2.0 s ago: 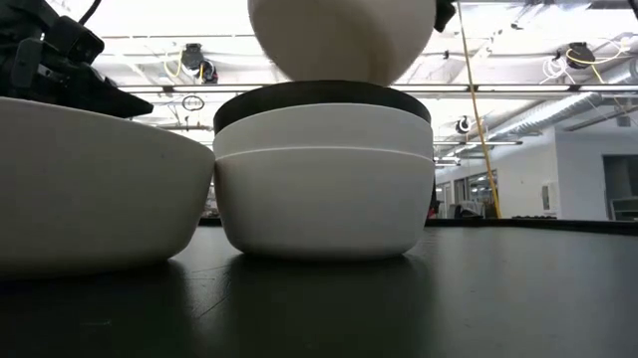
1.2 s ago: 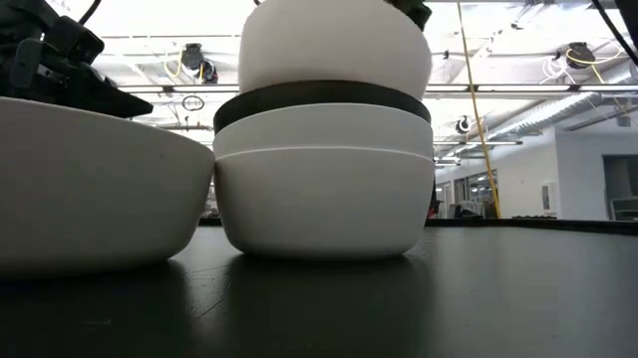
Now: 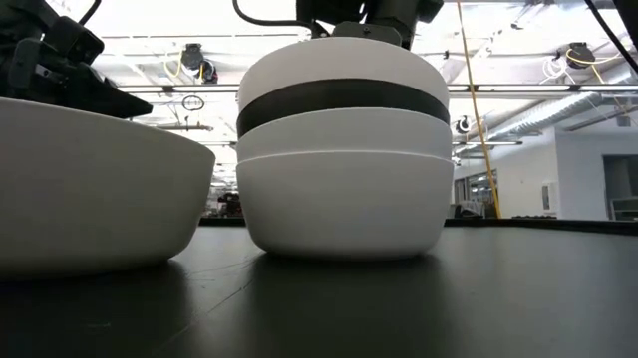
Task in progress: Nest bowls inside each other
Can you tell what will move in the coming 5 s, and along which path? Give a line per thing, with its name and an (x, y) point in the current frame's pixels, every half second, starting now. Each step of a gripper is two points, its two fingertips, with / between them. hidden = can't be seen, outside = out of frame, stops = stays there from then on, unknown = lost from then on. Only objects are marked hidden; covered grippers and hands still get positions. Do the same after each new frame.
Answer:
white bowl: (345, 204) (350, 204) (355, 205) (359, 203) (359, 203) (358, 205) (358, 207) (360, 206) (365, 205) stops
white bowl: (344, 170) (349, 173) (355, 175) (358, 172) (358, 172) (357, 177) (358, 182) (360, 181) stops
black bowl: (343, 145) (348, 149) (354, 152) (357, 146) (357, 147) (357, 153) (357, 159) (359, 158) (363, 155) (367, 156) (363, 160)
pinkish white bowl: (343, 109) (348, 114) (354, 119) (357, 110) (357, 110) (356, 116) (357, 120) (358, 119) (362, 115) (365, 117) (362, 124)

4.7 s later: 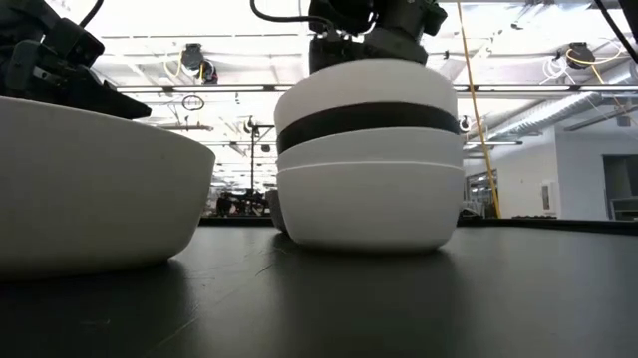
white bowl: (371, 206) (362, 207) (359, 206) (352, 205) (350, 205) (355, 204) stops
white bowl: (370, 180) (361, 184) (358, 183) (351, 179) (350, 179) (355, 184) stops
black bowl: (368, 157) (360, 162) (357, 161) (350, 156) (349, 156) (354, 160) stops
pinkish white bowl: (366, 119) (359, 127) (355, 126) (349, 124) (348, 132) (353, 143) stops
right gripper: (368, 126)/(373, 133) (363, 136)/(368, 142) (360, 136)/(365, 143) (355, 135)/(360, 142) (354, 136)/(362, 143) (357, 138)/(370, 144) (351, 130)/(369, 135) (332, 108)/(353, 113) (347, 88)/(360, 89) (409, 82)/(415, 83) (454, 87)/(459, 87)

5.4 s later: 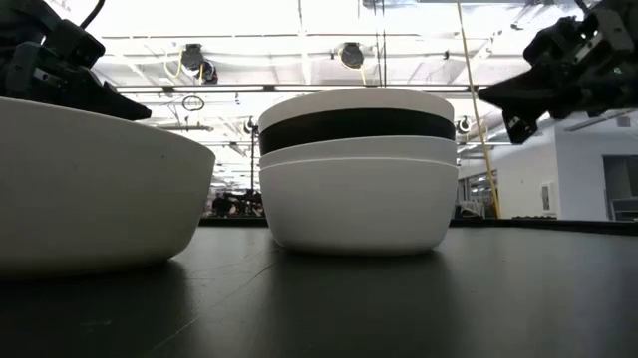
left gripper: (151, 113)/(147, 111) (151, 112)/(147, 110) (143, 96)/(144, 95) (116, 72)/(137, 75) (81, 69)/(134, 78) (32, 56)/(114, 70) (4, 38)/(68, 61) (0, 63)/(63, 76) (0, 109)/(55, 113) (0, 154)/(40, 152) (0, 175)/(18, 170)
right gripper: (477, 94)/(481, 94) (479, 93)/(483, 93) (480, 92)/(484, 93) (481, 94)/(485, 95) (481, 97)/(485, 98) (481, 98)/(485, 100) (483, 102)/(487, 104) (484, 103)/(488, 104) stops

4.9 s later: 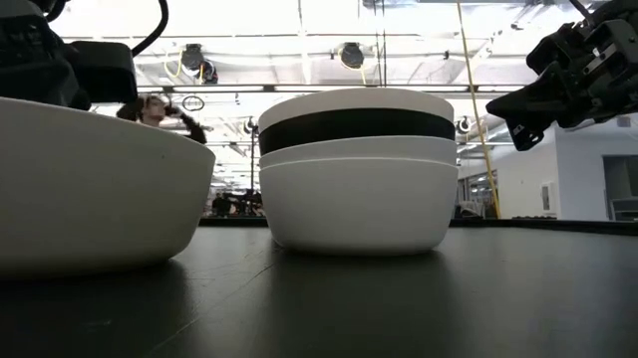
grey-beige bowl: (78, 188) (67, 175) (65, 115) (94, 53) (136, 40) (129, 51) (182, 30) (236, 9) (302, 16) (328, 45) (321, 67)
left gripper: (0, 174)/(20, 169) (0, 161)/(13, 156) (0, 101)/(12, 94) (21, 45)/(35, 33) (72, 45)/(85, 27) (72, 55)/(82, 38) (130, 37)/(140, 21) (188, 19)/(198, 3) (255, 23)/(266, 8) (281, 48)/(293, 35) (280, 75)/(292, 62)

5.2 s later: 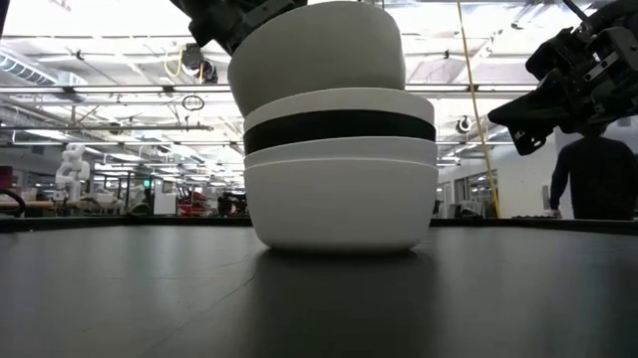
white bowl: (341, 203) (338, 204) (328, 203) stops
white bowl: (341, 186) (338, 188) (328, 182) stops
black bowl: (340, 163) (338, 165) (328, 158) stops
pinkish white bowl: (339, 145) (339, 143) (329, 136) stops
grey-beige bowl: (317, 72) (338, 113) (329, 123) (330, 120) stops
left gripper: (279, 83)/(292, 71) (318, 114)/(331, 110) (312, 119)/(326, 115) (305, 106)/(330, 103) (295, 56)/(327, 60) (258, 18)/(284, 24) (206, 51)/(213, 50) (190, 86)/(193, 84) (183, 84)/(186, 82) (178, 81)/(181, 79) (171, 95)/(174, 93)

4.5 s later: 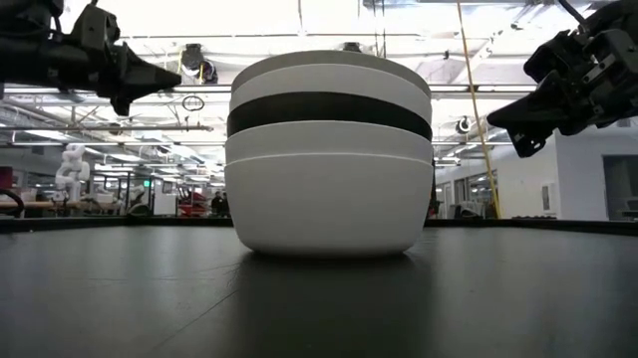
left gripper: (178, 81)/(181, 79) (171, 95)/(174, 93) (164, 96)/(167, 94) (163, 101)/(166, 99) (162, 104)/(165, 102) (162, 104)/(165, 102) (162, 104)/(165, 102) (162, 104)/(165, 102) (163, 109)/(166, 107) stops
right gripper: (486, 118)/(490, 119) (486, 119)/(490, 120) (485, 118)/(489, 119) (474, 124)/(478, 125) (449, 128)/(453, 129) (414, 129)/(419, 130) (386, 126)/(393, 127) (369, 130)/(380, 131) (359, 142)/(377, 143) (351, 162)/(375, 164) (348, 179)/(372, 181)

